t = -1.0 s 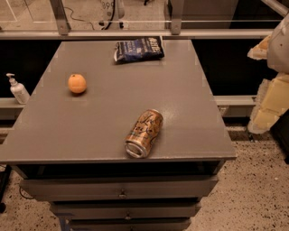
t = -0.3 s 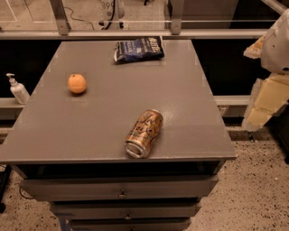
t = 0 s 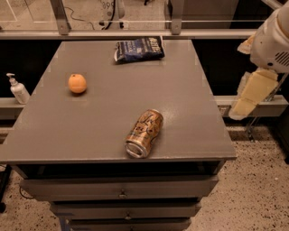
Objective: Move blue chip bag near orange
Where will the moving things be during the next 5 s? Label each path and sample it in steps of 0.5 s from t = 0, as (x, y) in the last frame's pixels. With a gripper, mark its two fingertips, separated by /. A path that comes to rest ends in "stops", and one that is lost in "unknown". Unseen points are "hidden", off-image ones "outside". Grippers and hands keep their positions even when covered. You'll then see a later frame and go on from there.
robot gripper: (235, 116)/(238, 49) (214, 101)/(230, 44) (191, 83)/(219, 39) (182, 74)/(213, 36) (175, 71)/(206, 36) (157, 68)/(187, 40) (144, 61)/(172, 40) (140, 60)/(163, 40) (141, 58)/(161, 40) (145, 52)/(155, 42) (147, 46)/(150, 42)

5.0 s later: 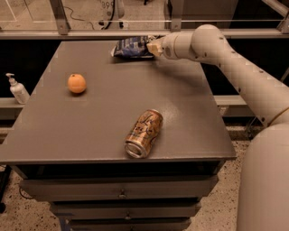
blue chip bag: (135, 47) (130, 49) (122, 53) (110, 58) (100, 60) (93, 61) (88, 64) (84, 67) (82, 70) (81, 74) (80, 75)
orange: (77, 83) (77, 83) (77, 83) (77, 83) (77, 83) (77, 85) (76, 89) (74, 93) (73, 96) (75, 94) (79, 94)
robot gripper: (147, 46)/(150, 42) (143, 47)/(146, 43) (135, 50)/(139, 46) (124, 55)/(127, 51) (114, 55)/(117, 51) (107, 55)/(110, 51) (103, 58)/(106, 54) (100, 61)/(102, 56) (98, 64)/(101, 59) (93, 70)/(103, 60) (89, 78)/(112, 58)

